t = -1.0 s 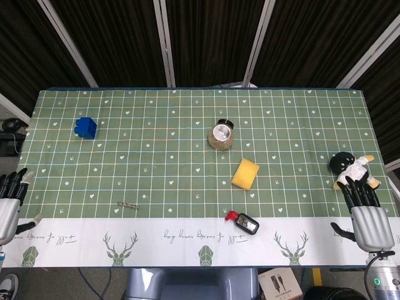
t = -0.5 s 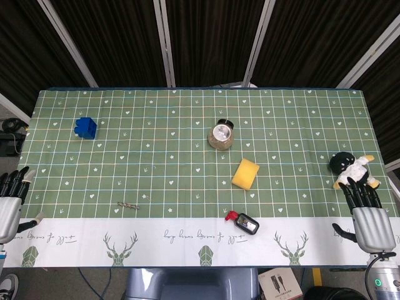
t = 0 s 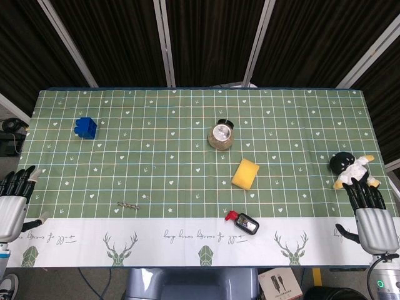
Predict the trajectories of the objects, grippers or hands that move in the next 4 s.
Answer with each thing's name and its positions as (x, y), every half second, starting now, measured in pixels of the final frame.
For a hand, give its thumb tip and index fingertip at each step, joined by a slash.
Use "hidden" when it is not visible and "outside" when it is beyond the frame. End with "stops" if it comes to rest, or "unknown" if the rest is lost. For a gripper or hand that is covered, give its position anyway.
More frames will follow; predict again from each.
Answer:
left robot hand: (47, 214)/(41, 171) (82, 213)/(84, 191) (113, 215)/(116, 198) (129, 216)/(132, 201) (133, 215)/(137, 200) (137, 215)/(141, 202) (138, 215)/(142, 202) (140, 208)/(141, 196) (143, 203)/(142, 191)
right robot hand: (336, 225)/(343, 183) (339, 223)/(348, 181) (343, 221)/(356, 179) (343, 220)/(357, 177) (344, 218)/(359, 176) (344, 218)/(359, 175) (345, 216)/(361, 174) (343, 216)/(360, 173) (341, 216)/(358, 173)

